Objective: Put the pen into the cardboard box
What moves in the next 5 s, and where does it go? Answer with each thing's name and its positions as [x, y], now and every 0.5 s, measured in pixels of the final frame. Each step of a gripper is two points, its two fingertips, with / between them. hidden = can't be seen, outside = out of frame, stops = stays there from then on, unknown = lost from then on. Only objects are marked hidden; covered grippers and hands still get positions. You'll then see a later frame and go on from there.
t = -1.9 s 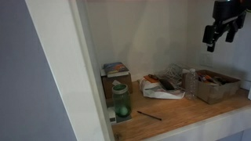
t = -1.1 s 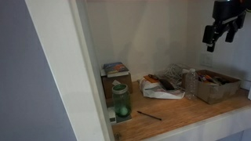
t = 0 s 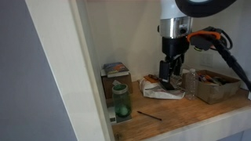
black pen: [149, 116] [149, 116] [149, 116] [149, 116] [149, 116] [149, 116] [149, 116] [149, 116] [149, 116] [151, 115] [155, 97]
gripper: [176, 75]/[166, 86] [175, 74]/[166, 85] [162, 84]/[154, 96] [154, 95]/[146, 107] [150, 101]/[143, 113] [149, 103]/[143, 114] [149, 105]/[144, 116] [149, 108]/[144, 117] [148, 112]/[146, 117] [149, 114]/[148, 116] [150, 99]/[150, 99]

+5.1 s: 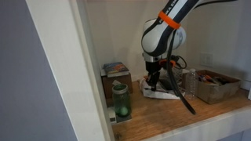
black pen: [156, 90] [165, 81] [173, 72] [182, 66] [190, 68] [198, 70] [201, 73] [202, 77] [203, 81] hidden hidden
gripper: [154, 91]/[153, 91] [173, 70]/[172, 71] [173, 71]/[172, 71] [183, 62]/[182, 62] [197, 62]/[195, 63] [199, 69]/[197, 69] [201, 69]/[199, 70] [202, 75]/[201, 75] [202, 80]/[201, 80] [204, 77]/[197, 77] [205, 64]/[191, 65]

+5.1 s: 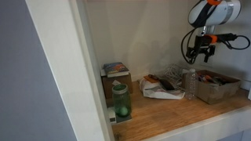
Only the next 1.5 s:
gripper: [205, 62]/[191, 64] [210, 58]/[197, 60] [206, 54]/[194, 57] [200, 45]/[188, 47]

